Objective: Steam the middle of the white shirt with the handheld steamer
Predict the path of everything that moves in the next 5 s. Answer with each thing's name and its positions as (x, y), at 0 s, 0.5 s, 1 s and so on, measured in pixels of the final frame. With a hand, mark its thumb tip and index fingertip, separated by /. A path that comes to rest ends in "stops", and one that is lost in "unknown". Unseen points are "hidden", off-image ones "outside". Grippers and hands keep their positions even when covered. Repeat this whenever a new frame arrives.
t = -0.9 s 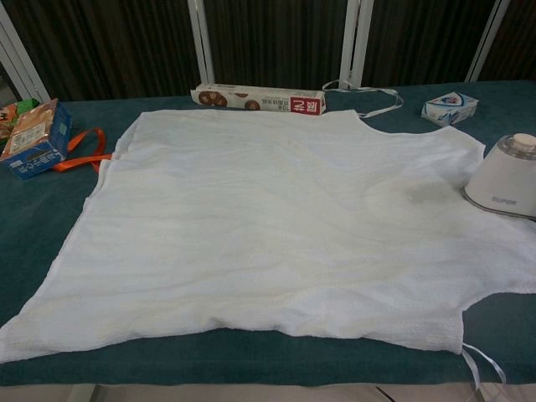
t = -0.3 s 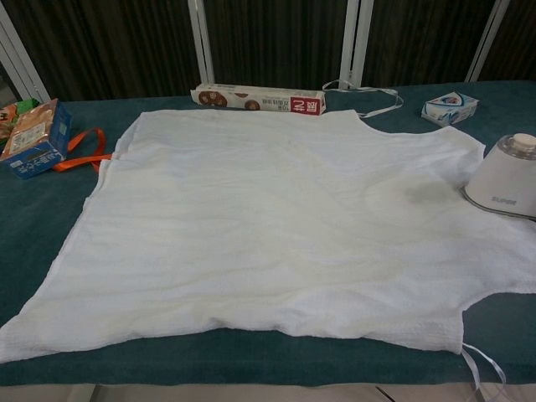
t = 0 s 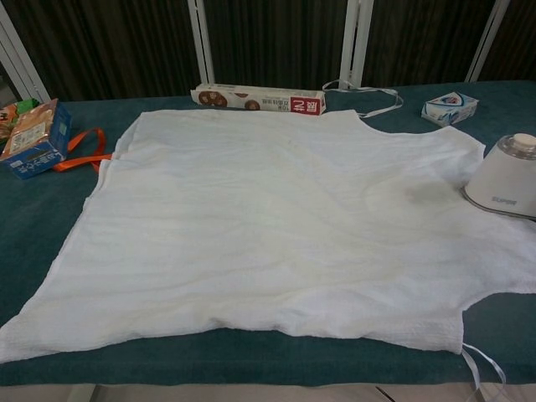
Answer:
white handheld steamer: (533, 179) (534, 184) (534, 185) (534, 188) (534, 185) (527, 156) (469, 152) (402, 172) (370, 206) (359, 220) (366, 183)
five-fingered robot hand: outside outside outside outside outside outside (496, 162)/(472, 129) (429, 179)/(405, 149) (402, 211)/(371, 178) (393, 224)/(358, 189) (390, 188)/(365, 156)

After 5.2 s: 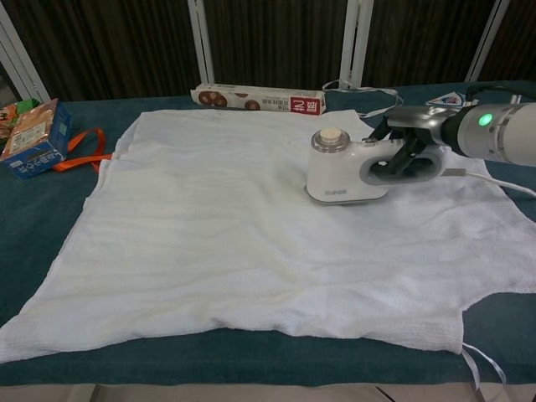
white handheld steamer: (368, 167) (340, 169) (325, 209) (327, 220) (354, 182) (372, 192) (412, 218) (455, 178) (500, 157) (519, 168) (523, 175)
five-fingered robot hand: (388, 172)/(368, 141) (356, 174)/(340, 144) (350, 210)/(322, 178) (354, 221)/(323, 187) (376, 186)/(351, 154) (400, 195)/(370, 163) (448, 222)/(407, 187) (491, 185)/(456, 150) (521, 162)/(493, 126) outside outside

